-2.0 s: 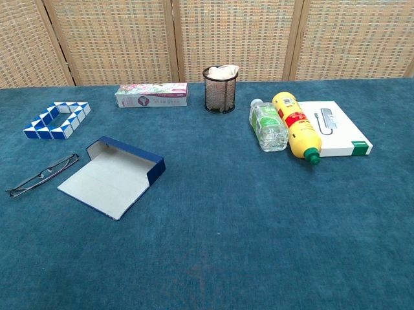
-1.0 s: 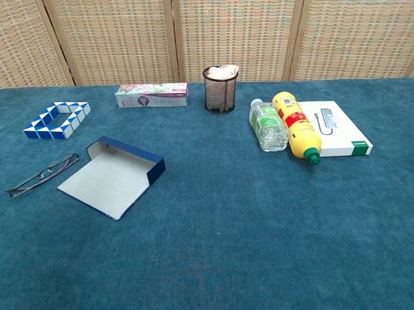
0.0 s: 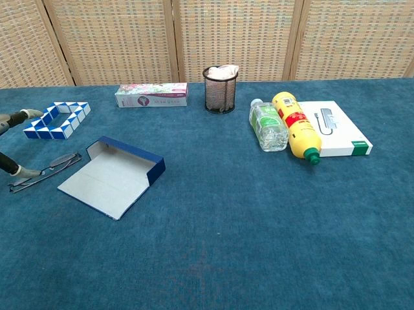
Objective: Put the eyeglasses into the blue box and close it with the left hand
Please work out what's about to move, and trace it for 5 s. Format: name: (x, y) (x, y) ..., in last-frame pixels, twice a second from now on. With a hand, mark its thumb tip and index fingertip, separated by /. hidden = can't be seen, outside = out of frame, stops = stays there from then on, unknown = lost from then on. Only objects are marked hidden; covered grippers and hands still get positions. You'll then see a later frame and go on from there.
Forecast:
thin-framed eyeglasses: (45, 172) (44, 160) (44, 160) (44, 160) (45, 158) (46, 156) (37, 156) (51, 149) (81, 148) (102, 158) (116, 163)
left robot hand: (41, 173)/(43, 114) (28, 166)/(32, 108) (32, 168)/(49, 119) (38, 168)/(50, 139) (46, 165)/(50, 150) (46, 163)/(47, 158) (37, 156)/(38, 152) (49, 146)/(51, 142) (79, 145)/(82, 141) (101, 155)/(103, 151) (113, 159)/(119, 149)

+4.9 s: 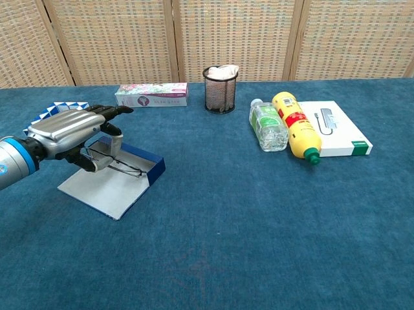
thin-framed eyeglasses: (115, 162) (122, 166) (123, 167) (123, 167) (123, 167) (123, 167) (123, 166) (126, 164) (129, 162) (126, 164) (109, 174)
blue glasses box: (113, 176) (113, 176) (113, 176) (113, 176) (113, 176) (113, 176) (114, 175) (117, 172) (120, 166) (120, 165) (108, 172)
left robot hand: (112, 158)/(114, 155) (117, 161)/(138, 123) (105, 174)/(135, 113) (86, 191)/(118, 136) (77, 202)/(105, 163) (79, 204)/(105, 168) (81, 204)/(105, 171) (85, 197)/(106, 173) (85, 183)/(106, 170) (90, 177)/(109, 167) (83, 176)/(92, 171)

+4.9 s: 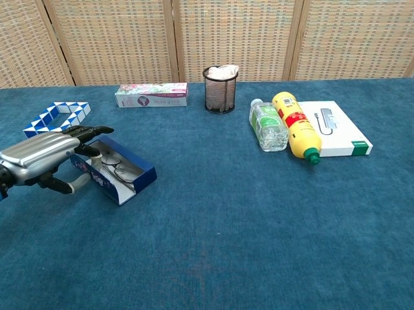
thin-framed eyeglasses: (115, 172) (87, 181) (72, 192) hidden hidden hidden hidden hidden hidden hidden hidden
blue glasses box: (113, 170) (87, 181) (72, 189) (77, 187) (81, 187) (82, 188) (82, 188) (80, 190) stops
left robot hand: (89, 175)/(97, 170) (60, 178)/(70, 172) (54, 178)/(66, 172) (65, 172)/(77, 169) (71, 162)/(91, 146) (58, 170)/(100, 122) (53, 202)/(107, 145) (63, 205)/(100, 166) (68, 204)/(102, 171) (40, 175)/(80, 117) (2, 136)/(35, 55)

